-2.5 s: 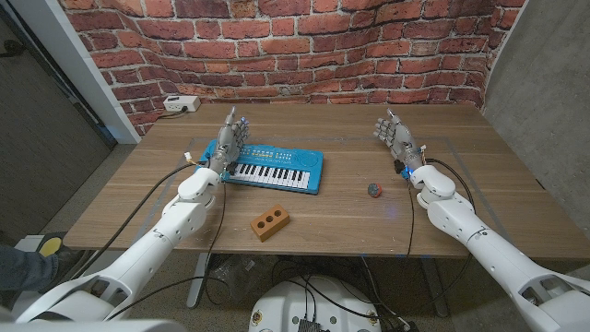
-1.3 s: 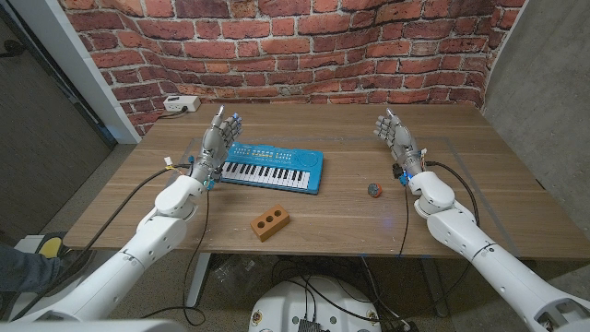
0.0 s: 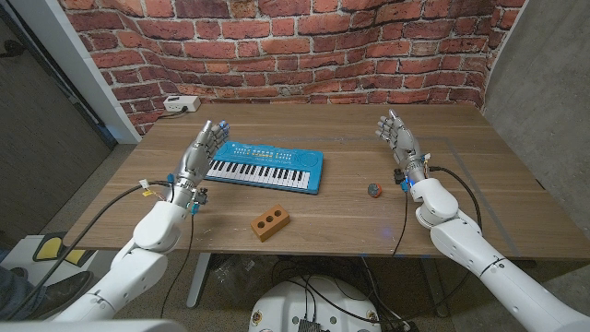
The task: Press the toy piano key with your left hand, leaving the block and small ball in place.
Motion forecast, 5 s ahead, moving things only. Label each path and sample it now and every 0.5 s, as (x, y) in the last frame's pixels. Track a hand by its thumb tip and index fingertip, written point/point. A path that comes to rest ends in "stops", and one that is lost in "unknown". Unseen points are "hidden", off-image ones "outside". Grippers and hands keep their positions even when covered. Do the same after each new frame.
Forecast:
left robot hand: (209, 122)/(224, 123) (205, 128)/(216, 127) (204, 136)/(208, 132) (207, 144)/(202, 136) (218, 149)/(209, 139) (227, 155)/(215, 145) (230, 157)/(217, 148) (230, 158)/(216, 148) (229, 159)/(214, 150) stops

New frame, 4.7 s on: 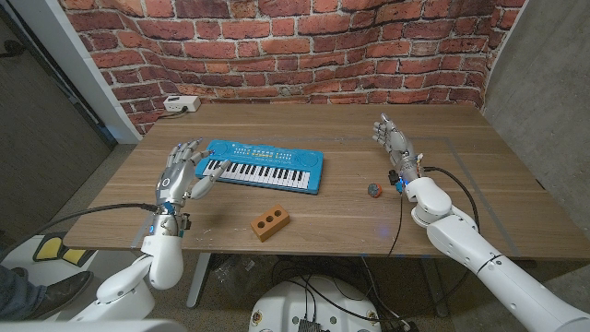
left robot hand: (229, 161)/(212, 151) (230, 161)/(213, 151) (234, 162)/(216, 152) (239, 163)/(222, 155) (244, 165)/(226, 158) (250, 169)/(230, 162) (252, 174)/(233, 168) (253, 177)/(235, 172) stops

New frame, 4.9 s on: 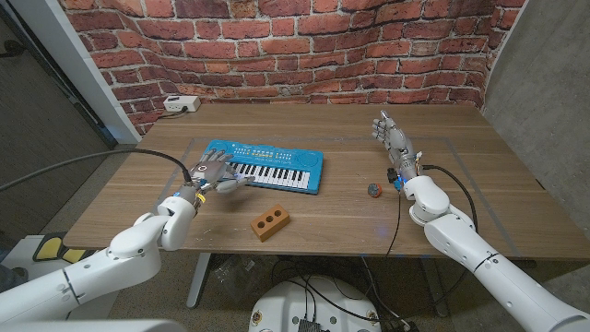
left robot hand: (254, 179)/(237, 175) (256, 180)/(239, 176) (257, 183)/(239, 178) (257, 182)/(240, 178) (257, 181)/(240, 177) (257, 180)/(240, 177) (257, 179)/(240, 175) (256, 175)/(239, 171) (254, 166)/(237, 157) (251, 153)/(233, 137) (245, 137)/(229, 122)

